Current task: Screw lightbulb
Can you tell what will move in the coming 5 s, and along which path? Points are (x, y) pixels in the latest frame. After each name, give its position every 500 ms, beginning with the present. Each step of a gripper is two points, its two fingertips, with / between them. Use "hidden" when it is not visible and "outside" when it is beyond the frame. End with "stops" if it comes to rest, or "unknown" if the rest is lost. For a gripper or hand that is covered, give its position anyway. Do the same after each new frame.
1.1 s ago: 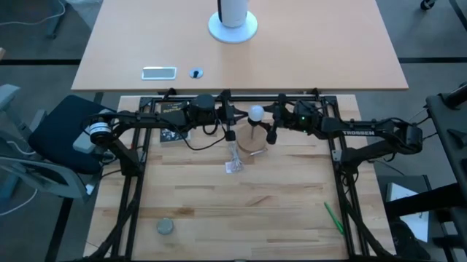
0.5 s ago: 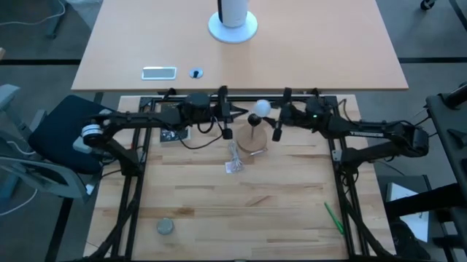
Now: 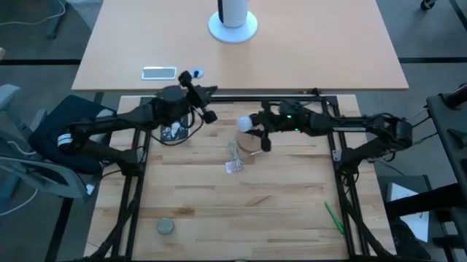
white light bulb: (245, 124) (230, 129) (229, 132) (230, 137) (221, 150) (216, 158) (216, 163) (216, 164) (213, 167) (218, 178) (226, 187)
robot's left gripper: (217, 87)/(217, 87) (182, 60)/(182, 60) (184, 65)/(184, 65) (189, 66)/(189, 66) (192, 68)/(192, 68) (210, 111)/(210, 111) (210, 128)/(210, 128) (210, 127)/(210, 127) (206, 146)/(206, 146) (185, 139)/(185, 139) (156, 101)/(156, 101)
robot's right gripper: (243, 130)/(244, 123) (230, 136)/(230, 129) (231, 138)/(231, 132) (235, 138)/(235, 131) (222, 153)/(222, 146) (218, 162)/(217, 156) (220, 167)/(220, 161) (221, 168)/(221, 159) (233, 170)/(231, 159) (280, 151)/(280, 143) (307, 147)/(307, 141)

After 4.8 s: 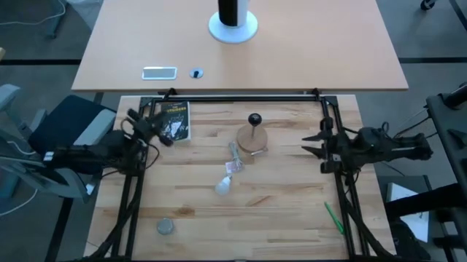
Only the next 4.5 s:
white light bulb: (223, 186) (231, 188) (234, 188) (240, 184) (248, 179) (253, 176) (245, 186) (242, 187) (250, 182) (254, 174)
robot's left gripper: (168, 110)/(168, 110) (152, 98)/(152, 98) (145, 96)/(145, 96) stops
robot's right gripper: (301, 147)/(301, 140) (303, 150)/(303, 144) (301, 150)/(301, 145) (301, 155)/(301, 153) (297, 159)/(297, 159) stops

